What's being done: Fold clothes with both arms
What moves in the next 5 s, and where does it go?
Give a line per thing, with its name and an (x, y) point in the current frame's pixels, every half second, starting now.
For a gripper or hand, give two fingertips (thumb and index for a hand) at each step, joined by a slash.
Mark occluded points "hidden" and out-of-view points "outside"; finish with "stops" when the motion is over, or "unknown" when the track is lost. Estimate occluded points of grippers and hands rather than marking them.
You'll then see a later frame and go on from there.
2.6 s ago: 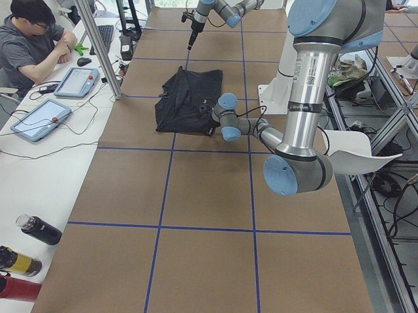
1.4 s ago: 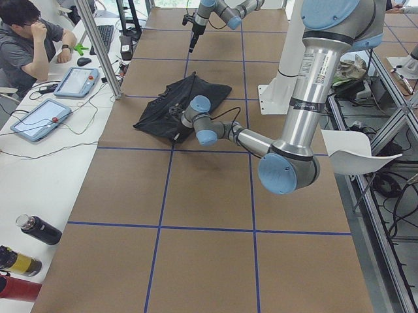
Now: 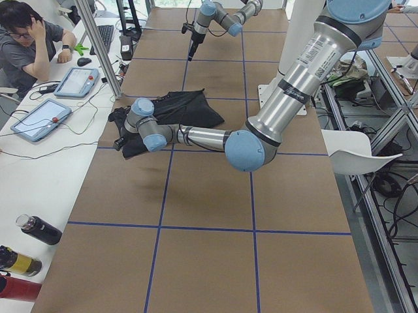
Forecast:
black t-shirt: (167, 120) (167, 120) (167, 120) (167, 120) (167, 120) (167, 120) (167, 120) (176, 116) (184, 112) (186, 110) (187, 109)
hand on the left: (32, 23)/(31, 17) (50, 31)/(56, 35) (38, 32)/(45, 35) (31, 31)/(37, 33) stops
robot's right gripper: (184, 69)/(188, 62) (174, 85)/(179, 79) (175, 92)/(178, 88) (175, 94)/(177, 90) (174, 95)/(177, 91) (174, 94)/(175, 93) (175, 93)/(175, 93) (189, 91)/(189, 91) (207, 88)/(207, 88) (207, 86)/(207, 86) (207, 83)/(207, 83)

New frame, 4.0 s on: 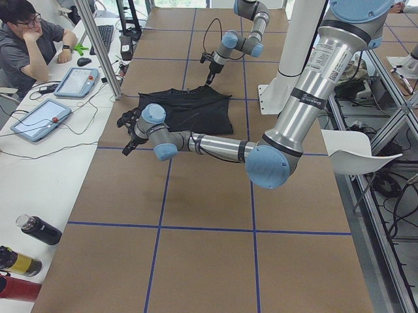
black t-shirt: (184, 112) (186, 110) (187, 109) (187, 109) (187, 109) (187, 109) (187, 109) (189, 108) (190, 107) (192, 107) (193, 106)
robot's right gripper: (206, 88)/(206, 88) (207, 86)/(207, 86) (207, 83)/(207, 83) (204, 83)/(205, 78) (211, 89)/(213, 83) (219, 94)/(220, 90) (223, 96)/(223, 93) (222, 93)/(222, 93) (221, 88)/(221, 88) (230, 83)/(230, 83) (230, 84)/(230, 81)

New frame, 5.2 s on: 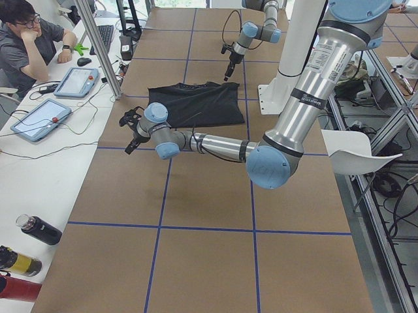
robot's left gripper: (130, 151)/(141, 139) (154, 134)/(163, 121) (202, 121)/(205, 106) (228, 124)/(229, 110) (235, 126)/(235, 112) (240, 124)/(240, 112) (240, 124)/(241, 114) (240, 124)/(241, 115) (240, 123)/(241, 115) (240, 122)/(240, 117) (240, 120)/(240, 119)
robot's right gripper: (224, 81)/(225, 76) (212, 71)/(214, 65) stops

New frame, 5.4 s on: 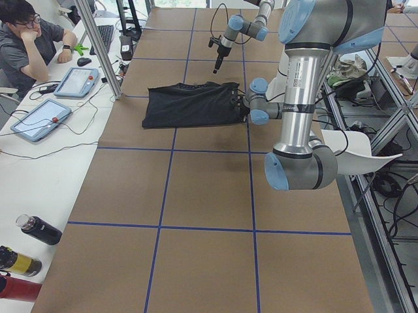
black t-shirt: (194, 106) (194, 106) (194, 106) (194, 106) (194, 106) (194, 106) (194, 106) (194, 106) (194, 106) (199, 102) (205, 96)
hand on the left: (30, 31)/(37, 33) (30, 31)/(37, 33) (30, 31)/(37, 33) (30, 31)/(37, 33) (30, 31)/(37, 33) (30, 31)/(37, 33) (30, 31)/(37, 33) (30, 31)/(37, 33) (30, 31)/(37, 33) (39, 34)/(45, 37) (51, 39)/(56, 42)
robot's left gripper: (240, 119)/(240, 119) (240, 119)/(240, 119) (240, 119)/(240, 119) (240, 120)/(240, 120) (240, 120)/(240, 119) (240, 120)/(240, 119) (240, 119)/(240, 119) (240, 119)/(240, 119) (240, 119)/(240, 119) (239, 116)/(239, 116) (241, 99)/(241, 99)
robot's right gripper: (214, 73)/(216, 67) (217, 84)/(220, 78) (221, 88)/(224, 83) (222, 89)/(223, 86) (222, 89)/(223, 86) (222, 89)/(224, 85) (222, 89)/(223, 86) (222, 89)/(223, 86) (223, 88)/(223, 88) (223, 82)/(223, 82) (229, 70)/(229, 70)

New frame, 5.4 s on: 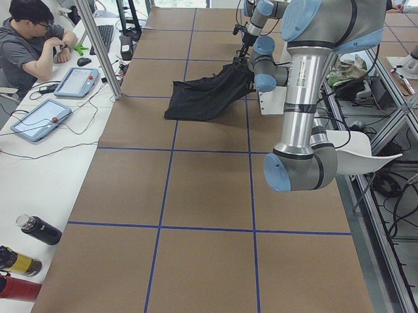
black t-shirt: (210, 93) (205, 95) (201, 97) (198, 98) (196, 99) (194, 99) (192, 99) stops
robot's left gripper: (248, 84)/(248, 84) (236, 86)/(236, 86) (217, 90)/(217, 90) (200, 91)/(200, 90) (188, 94)/(188, 94) (181, 100)/(181, 100) (176, 105)/(176, 105) (174, 107)/(174, 107) (172, 106)/(172, 104) (165, 109)/(170, 98) (164, 111)/(171, 99)
robot's right gripper: (239, 64)/(239, 64) (233, 63)/(234, 62) (221, 66)/(221, 66) (212, 66)/(212, 66) (203, 69)/(203, 69) (194, 73)/(194, 73) (187, 75)/(187, 75) (185, 74)/(185, 74) (180, 75)/(182, 72) (178, 72)/(183, 65) (187, 82)/(191, 75)

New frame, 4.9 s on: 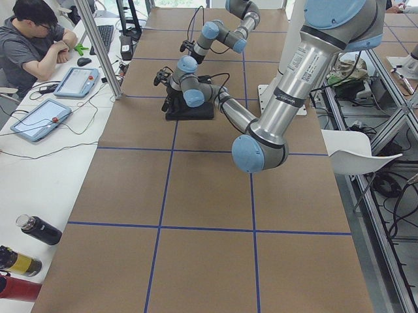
hand on the left: (63, 44)/(68, 50) (64, 44)/(69, 50) (65, 44)/(69, 50) (63, 43)/(68, 49) (53, 38)/(58, 43) (43, 34)/(49, 37) (41, 33)/(47, 37) (41, 33)/(47, 38) stops
robot's left gripper: (164, 111)/(171, 99) (164, 110)/(171, 98) (165, 110)/(171, 98) (165, 110)/(171, 98) (165, 109)/(172, 98) (167, 112)/(174, 101) (167, 116)/(176, 106) (157, 136)/(169, 124) (145, 171)/(159, 157) (151, 211)/(165, 193) (165, 219)/(177, 198)
robot's right gripper: (186, 81)/(191, 74) (189, 87)/(189, 86) (178, 84)/(178, 84) (165, 82)/(165, 82) (164, 83)/(167, 79) (170, 75)/(173, 67) (185, 52)/(186, 44) (194, 35)/(193, 28) (205, 16)/(203, 9) (222, 8)/(221, 2) (223, 8)/(222, 1)

